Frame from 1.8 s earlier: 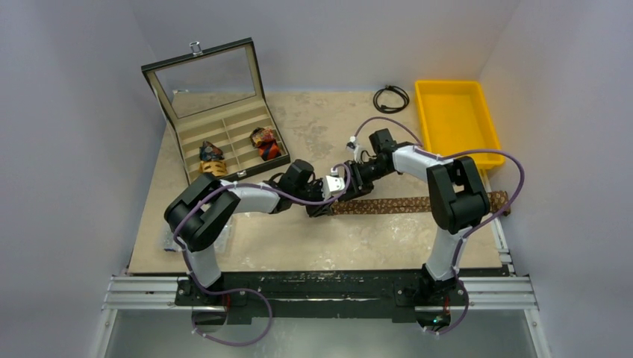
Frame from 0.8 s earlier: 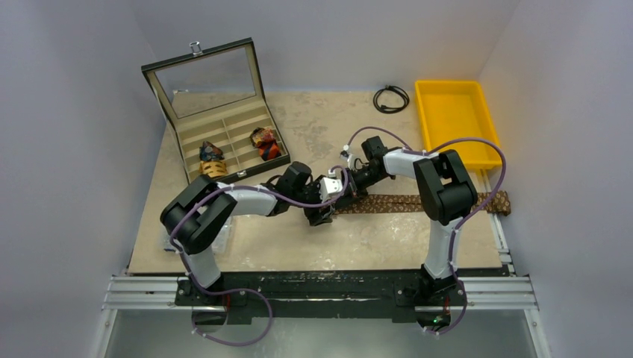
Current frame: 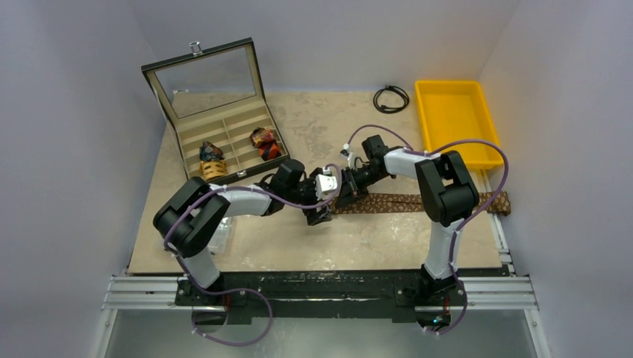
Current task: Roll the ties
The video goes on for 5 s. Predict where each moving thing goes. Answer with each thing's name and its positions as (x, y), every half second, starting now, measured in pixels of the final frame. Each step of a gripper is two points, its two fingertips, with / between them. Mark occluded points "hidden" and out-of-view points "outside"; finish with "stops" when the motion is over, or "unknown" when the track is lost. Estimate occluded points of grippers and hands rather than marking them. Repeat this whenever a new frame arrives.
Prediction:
robot's left gripper: (326, 194)/(331, 219) (330, 204)/(332, 216) (330, 210)/(331, 215) (327, 206)/(328, 225) (331, 210)/(332, 215) stops
robot's right gripper: (336, 207)/(336, 207) (335, 205)/(335, 205) (334, 205)/(334, 205) (337, 208)/(337, 208) (337, 208)/(337, 208) (353, 189)/(355, 189) (364, 203)/(365, 203) (364, 191)/(365, 190) (368, 202)/(369, 202) (368, 203)/(370, 202) (344, 204)/(349, 204)

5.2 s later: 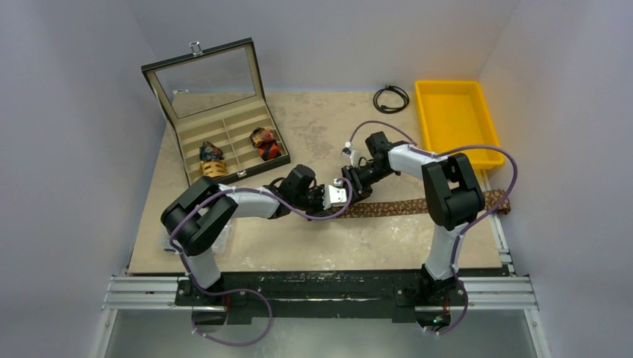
robot's left gripper: (331, 211)/(331, 214) (331, 211)/(331, 215) (329, 209)/(330, 222) (328, 202)/(332, 223) (330, 207)/(334, 226) (331, 211)/(331, 216) (326, 202)/(326, 216) (322, 206)/(324, 218) (341, 203)/(342, 211) stops

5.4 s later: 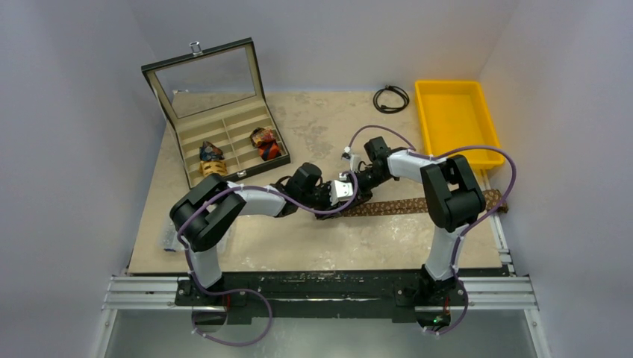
robot's left gripper: (339, 208)/(340, 215) (328, 198)/(333, 218) (342, 205)/(344, 220) (340, 210)/(340, 217) (338, 209)/(338, 217) (336, 210)/(336, 216) (336, 211)/(336, 215) (336, 210)/(336, 216) (327, 206)/(329, 221) (341, 207)/(343, 217) (342, 210)/(344, 221)

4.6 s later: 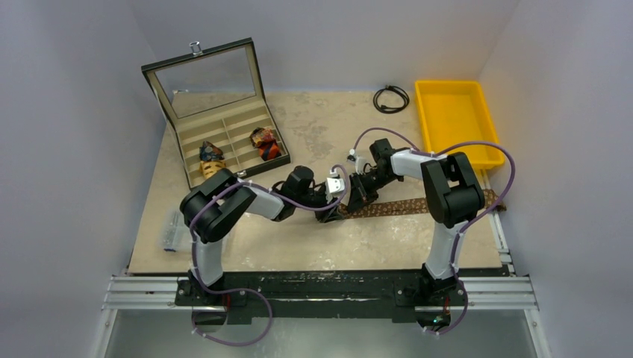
robot's left gripper: (343, 209)/(344, 218) (342, 210)/(344, 218) (334, 209)/(335, 215) (332, 208)/(333, 214) (332, 209)/(333, 214) (332, 209)/(333, 214) (333, 207)/(334, 216) (333, 204)/(335, 222) (339, 202)/(343, 217) (329, 205)/(331, 213) (323, 205)/(327, 219)
robot's right gripper: (348, 212)/(348, 212) (346, 213)/(346, 213) (338, 211)/(339, 211) (342, 208)/(348, 208) (336, 207)/(341, 208) (335, 206)/(340, 207) (339, 209)/(339, 209) (347, 211)/(347, 211) (349, 212)/(349, 212) (339, 209)/(339, 209) (333, 208)/(333, 208)

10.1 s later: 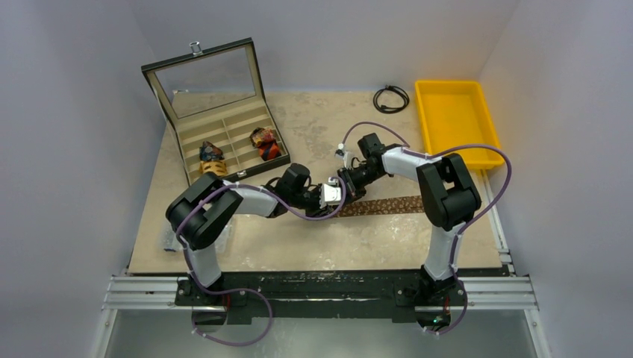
robot's left gripper: (333, 210)/(333, 216) (330, 207)/(331, 221) (325, 200)/(331, 223) (335, 205)/(337, 214) (322, 203)/(328, 221) (333, 200)/(335, 210) (330, 196)/(336, 217) (331, 201)/(335, 215) (337, 205)/(339, 212) stops

